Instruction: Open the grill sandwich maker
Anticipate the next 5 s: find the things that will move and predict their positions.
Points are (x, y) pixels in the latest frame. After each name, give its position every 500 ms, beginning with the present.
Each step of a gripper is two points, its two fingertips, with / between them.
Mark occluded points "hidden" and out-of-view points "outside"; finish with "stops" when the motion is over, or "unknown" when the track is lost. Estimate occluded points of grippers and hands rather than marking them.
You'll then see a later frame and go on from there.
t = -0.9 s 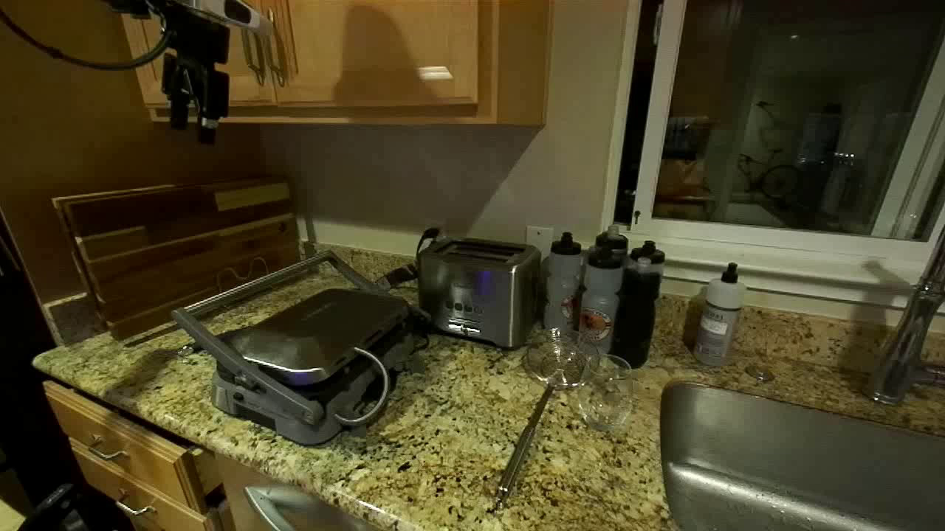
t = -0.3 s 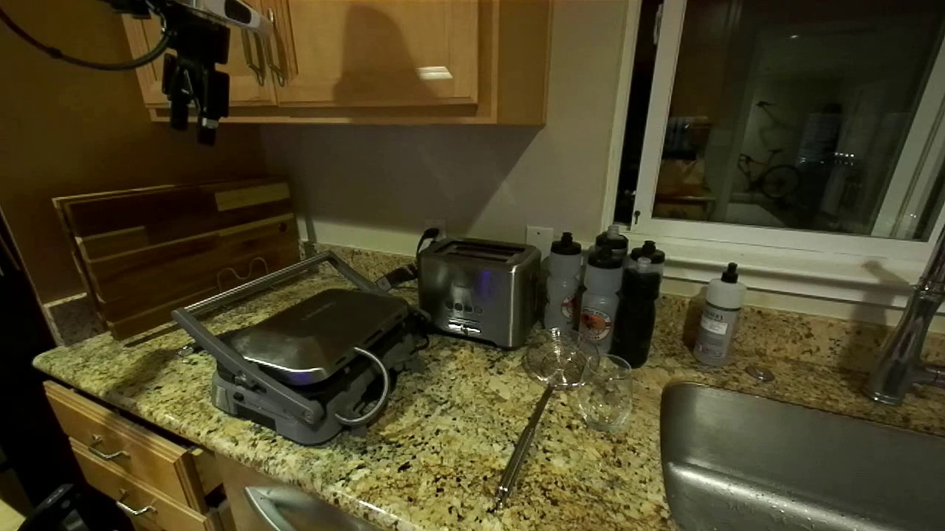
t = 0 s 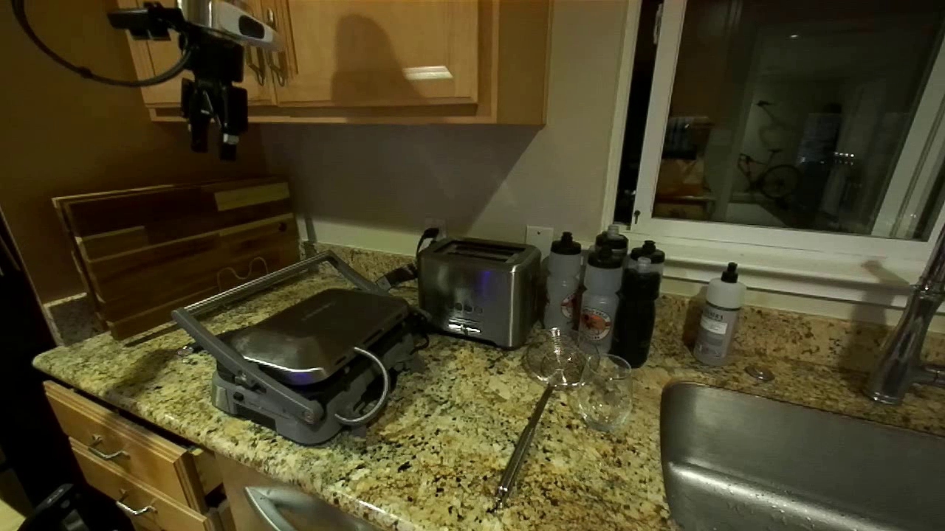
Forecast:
black robot gripper: (199, 150)/(227, 159) (226, 199)/(256, 205) (237, 230)/(268, 235) (241, 252)/(272, 257) (245, 274)/(277, 279) (255, 297)/(282, 302) (268, 307)/(283, 310) (273, 305)/(281, 305) (275, 297)/(282, 297) (281, 279)/(289, 279) (286, 261)/(295, 261)

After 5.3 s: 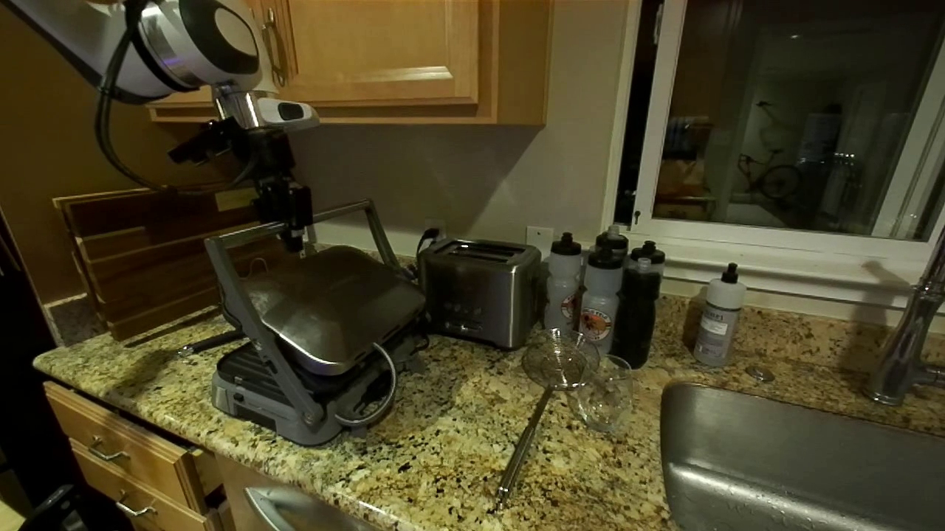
silver grill sandwich maker: (313, 333) (314, 333) (316, 332) (327, 330) (340, 333) (348, 337) stops
black robot gripper: (289, 251)/(298, 251) (294, 249)/(303, 249) (298, 248)/(307, 248) (348, 247)/(359, 246) (402, 264)/(412, 263) (436, 294)/(447, 291) (453, 314)/(469, 310) (441, 316)/(473, 310) (420, 304)/(472, 291) (391, 269)/(447, 251) (338, 236)/(391, 221)

